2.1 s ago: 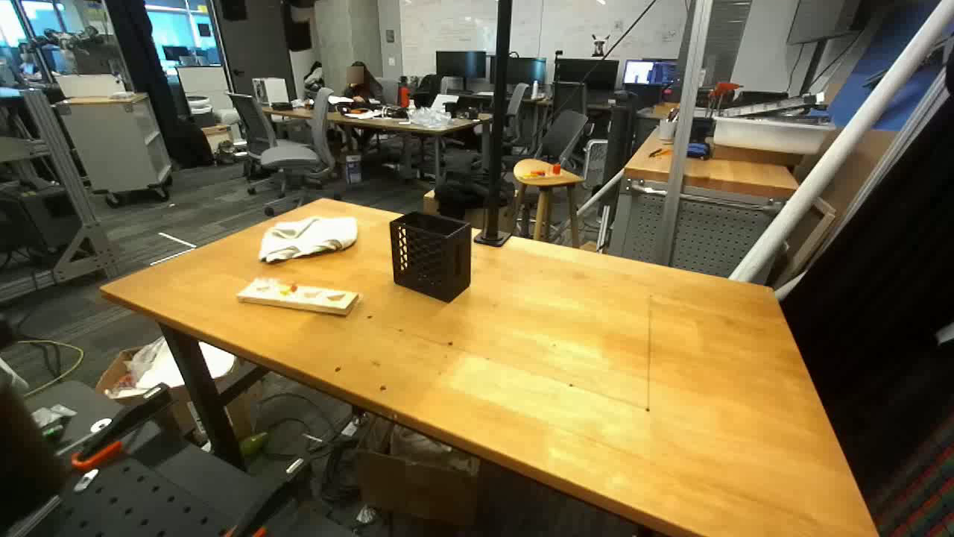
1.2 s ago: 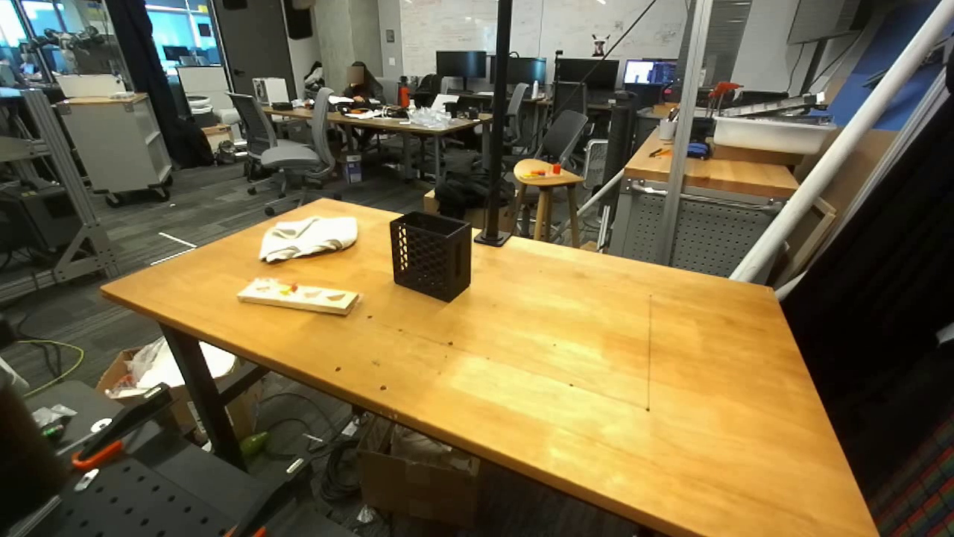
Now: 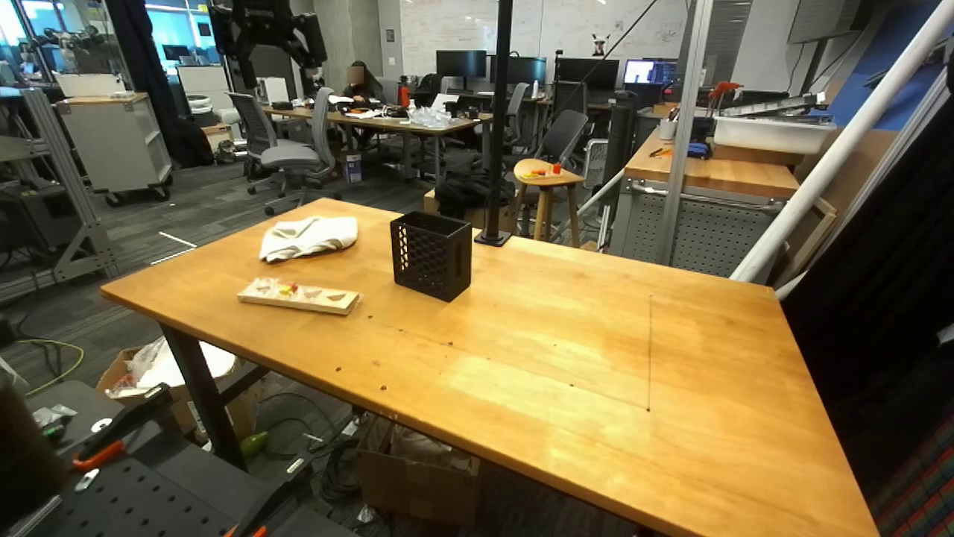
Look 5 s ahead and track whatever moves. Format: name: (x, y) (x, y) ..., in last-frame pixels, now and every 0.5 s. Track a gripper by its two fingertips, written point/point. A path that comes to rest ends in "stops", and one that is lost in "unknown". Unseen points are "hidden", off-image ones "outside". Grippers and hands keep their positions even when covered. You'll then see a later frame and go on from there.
white cloth towel: (307, 237) (307, 237) (307, 237) (307, 237) (307, 237) (307, 237) (306, 238) (311, 237) (317, 234) (338, 208) (354, 184)
gripper: (309, 94)/(256, 89) (314, 108)/(265, 107) (306, 134)/(262, 135) (311, 162)/(269, 163) (328, 190)/(289, 192) (337, 217)/(298, 218) (334, 242)/(297, 241) (321, 245)/(301, 244) (326, 235)/(320, 235) (344, 206)/(338, 206) (350, 177)/(344, 176)

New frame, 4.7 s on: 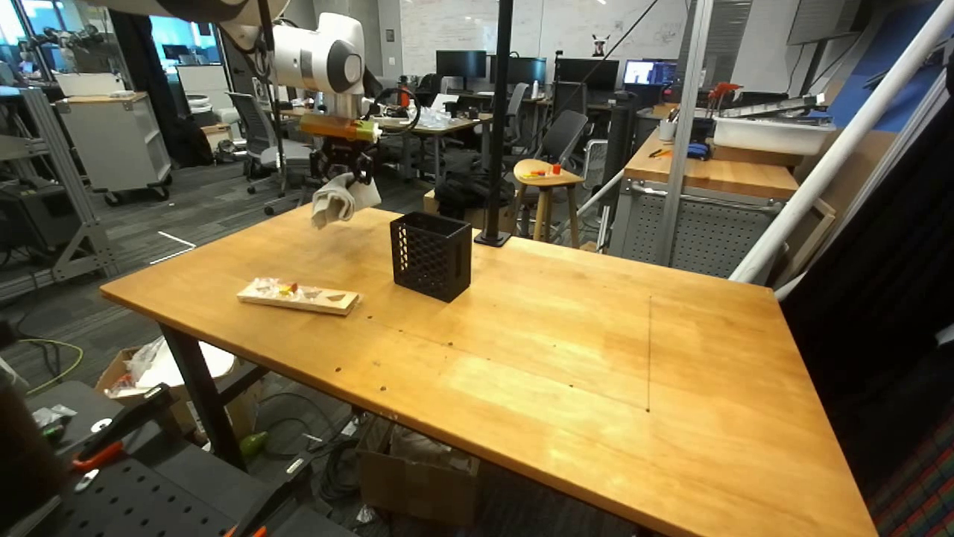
white cloth towel: (343, 198) (359, 177) (375, 156) (391, 156) (406, 170) (419, 185) (426, 200) (428, 211) (424, 224) stops
gripper: (347, 197)/(341, 197) (354, 169)/(347, 168) (377, 150)/(369, 150) (410, 145)/(402, 144) (426, 161)/(417, 160) (426, 185)/(418, 184) (435, 198)/(427, 196) (434, 215)/(426, 213) (430, 232)/(422, 231) (427, 243)/(419, 241) (421, 250)/(414, 248)

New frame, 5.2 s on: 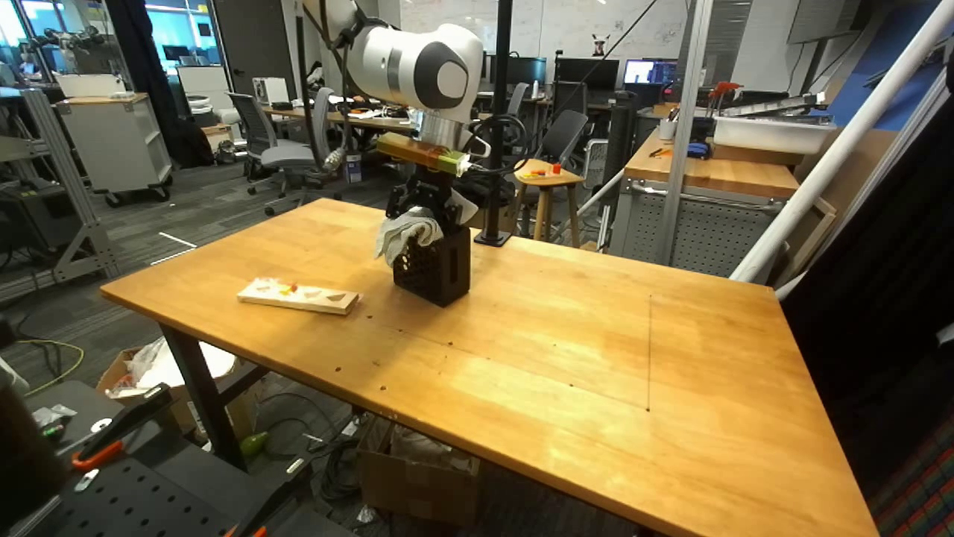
gripper: (421, 249)/(415, 247) (441, 233)/(419, 227) (460, 215)/(416, 206) (456, 191)/(432, 189) (434, 194)/(434, 194) (430, 208)/(430, 208) (433, 223)/(432, 223) (430, 237)/(429, 237) (420, 256)/(419, 256) (415, 256)/(415, 256) (425, 226)/(424, 226)

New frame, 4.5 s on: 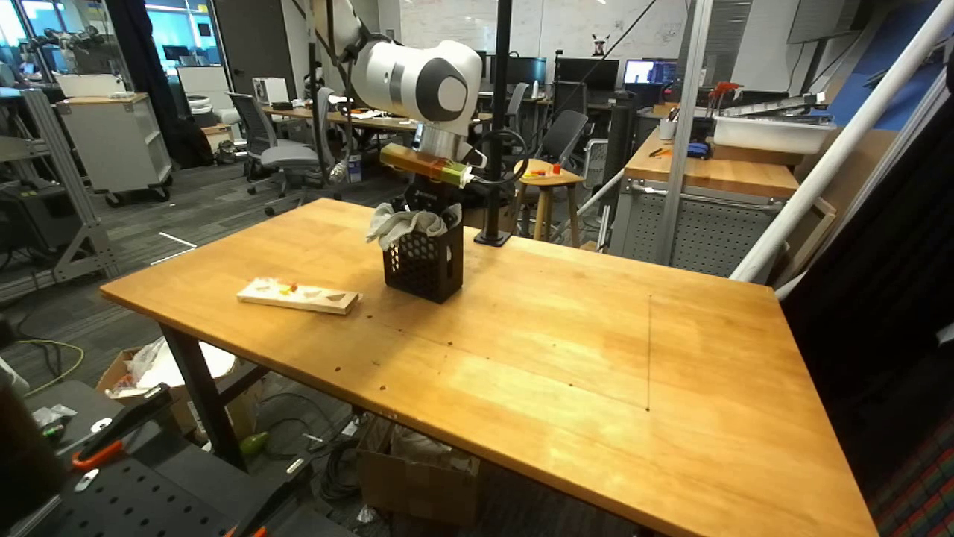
gripper: (415, 256)/(415, 256) (425, 222)/(425, 222) (432, 194)/(432, 194) (421, 211)/(420, 211) (412, 239)/(411, 239) (406, 240)/(406, 240) (400, 237)/(400, 237) (402, 230)/(401, 230) (412, 215)/(412, 215) stops

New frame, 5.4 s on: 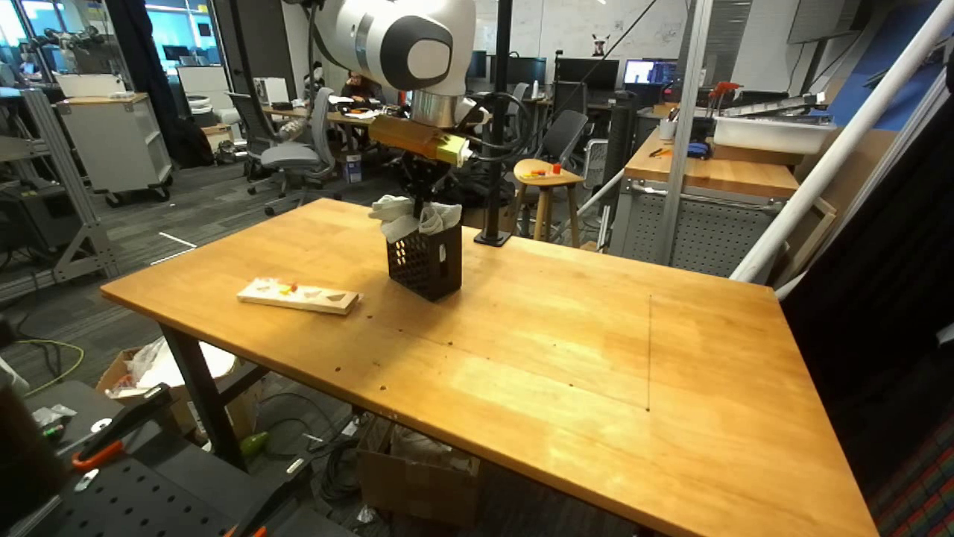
gripper: (420, 218)/(420, 218) (421, 222)/(421, 222) (414, 233)/(414, 233) (408, 245)/(407, 245) (405, 245)/(405, 245) (418, 208)/(417, 208) (406, 169)/(405, 169) (386, 174)/(377, 174) (382, 188)/(363, 187) (402, 196)/(368, 198) (402, 205)/(370, 206)

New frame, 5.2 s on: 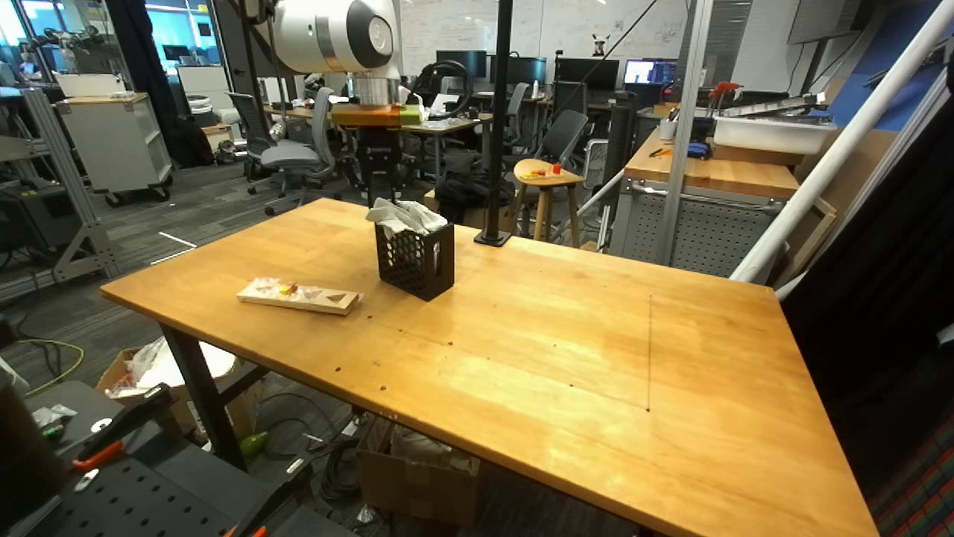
white cloth towel: (407, 225) (407, 225) (412, 225) (418, 226) (424, 227) (430, 229) (433, 232) (432, 237) (429, 243) (426, 243) (416, 240)
black perforated basket: (414, 255) (414, 255) (418, 255) (423, 256) (430, 257) (435, 258) (436, 258) (434, 258) (431, 258) (427, 258) (417, 257)
gripper: (395, 211)/(374, 212) (389, 211)/(382, 211) (395, 208)/(388, 208) (407, 208)/(400, 209) (412, 210)/(406, 210) (419, 214)/(413, 214) (423, 223)/(417, 223) (420, 238)/(413, 238) (414, 242)/(407, 242) (411, 241)/(404, 241) (413, 218)/(379, 213)

